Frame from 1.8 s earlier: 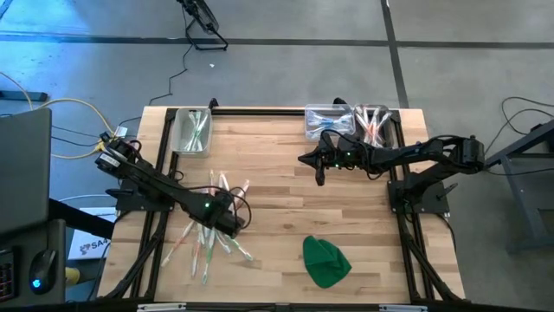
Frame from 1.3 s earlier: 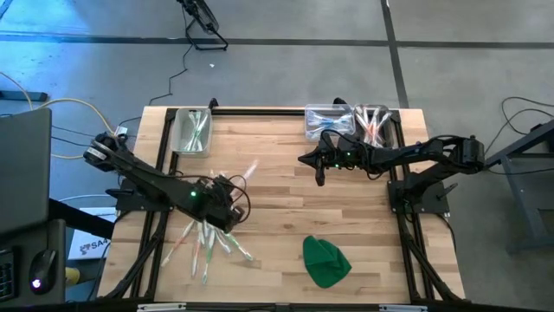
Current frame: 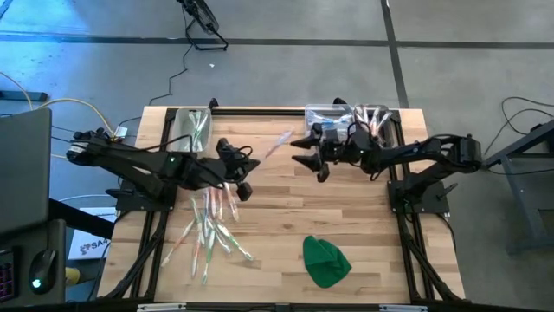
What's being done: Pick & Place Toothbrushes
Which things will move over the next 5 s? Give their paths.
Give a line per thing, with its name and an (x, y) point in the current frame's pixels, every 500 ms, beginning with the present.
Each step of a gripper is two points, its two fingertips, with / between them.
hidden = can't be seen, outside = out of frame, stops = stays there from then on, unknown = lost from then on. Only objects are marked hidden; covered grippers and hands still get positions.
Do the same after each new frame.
wrapped orange toothbrush: (272, 151) (280, 150) (280, 151) (281, 153) (282, 153) (293, 143) hidden hidden hidden hidden hidden
robot's left gripper: (259, 161)/(259, 161) (263, 164)/(263, 164) (263, 164)/(263, 164) (263, 164)/(263, 164) (261, 161)/(264, 167) (235, 153)/(239, 160) (224, 156)/(228, 162) (219, 159)/(224, 165) stops
robot's right gripper: (293, 156)/(291, 144) (272, 166)/(268, 152) (271, 161)/(270, 155) (270, 157)/(270, 156) (269, 158)/(269, 158) (277, 148)/(277, 147) (326, 124)/(326, 123) (350, 110)/(350, 110) (360, 119)/(360, 119) (360, 134)/(361, 134) (362, 130)/(368, 127)

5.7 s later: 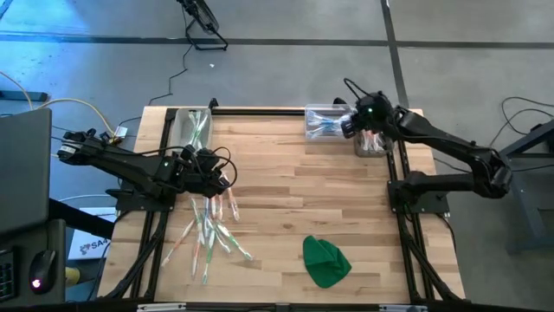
robot's left gripper: (218, 158)/(224, 163) (219, 158)/(224, 163) (231, 165)/(236, 171) (238, 177)/(242, 182) (237, 197)/(240, 198) (232, 203)/(232, 203) (245, 208)/(245, 208) (232, 206)/(232, 206) (229, 204)/(233, 205) (229, 210)/(235, 212) (235, 214)/(242, 216)
robot's right gripper: (350, 117)/(354, 115) (316, 127)/(318, 124) (278, 170)/(278, 166) (287, 172)/(287, 168) (289, 163)/(290, 160) stops

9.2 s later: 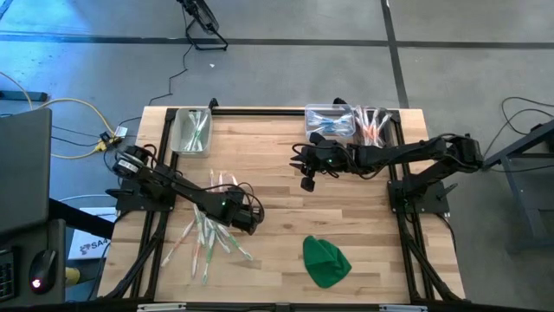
wrapped orange toothbrush: (240, 198) (246, 198) (249, 196) (257, 172) (276, 154) (287, 152) (290, 153) (292, 153) (294, 151) stops
robot's left gripper: (242, 211)/(248, 212) (244, 213)/(245, 213) (244, 210)/(244, 210) (250, 186)/(250, 186) (269, 164)/(269, 164) (275, 164)/(275, 164) (275, 167)/(275, 167) (275, 169)/(275, 169) (275, 169)/(275, 169) (274, 165)/(274, 166) (272, 159)/(275, 169)
robot's right gripper: (290, 164)/(291, 160) (290, 164)/(291, 160) (290, 163)/(291, 159) (299, 159)/(300, 155) (303, 177)/(303, 173) (299, 168)/(299, 164) (293, 160)/(294, 148) (286, 157)/(286, 146) (286, 147)/(287, 143) stops

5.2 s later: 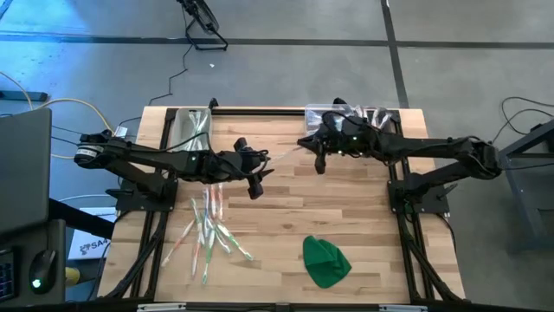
wrapped orange toothbrush: (297, 148) hidden hidden (365, 133) (368, 133) (370, 133) (371, 132) (371, 132) hidden (373, 129) (373, 130)
robot's right gripper: (297, 141)/(297, 141) (339, 116)/(339, 115) (364, 101)/(364, 101) (371, 101)/(371, 101) (364, 106)/(364, 106) (363, 109)/(366, 108) (363, 114)/(370, 110) (370, 122)/(376, 119) (368, 128)/(372, 126) (361, 142)/(364, 141) (337, 154)/(340, 152)

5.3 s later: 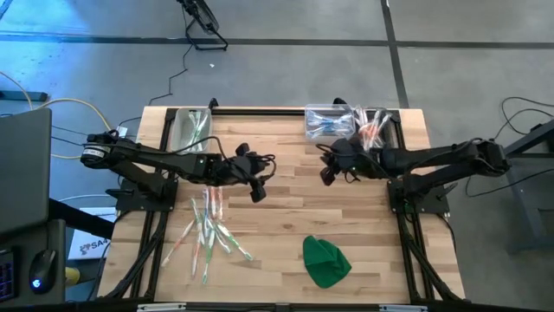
wrapped green toothbrush: (232, 239) (232, 239) (232, 239) (232, 239) (232, 239) (232, 239) (232, 239) (232, 239) (232, 238) (242, 231) (244, 227)
robot's left gripper: (270, 165)/(274, 175) (255, 177)/(260, 187) (227, 191)/(234, 197) (206, 198)/(215, 200) (199, 204)/(209, 207) (212, 209)/(221, 213) (241, 227)/(242, 237) (235, 240)/(233, 250) (239, 237)/(237, 247) (246, 222)/(246, 231) (248, 224)/(248, 226)

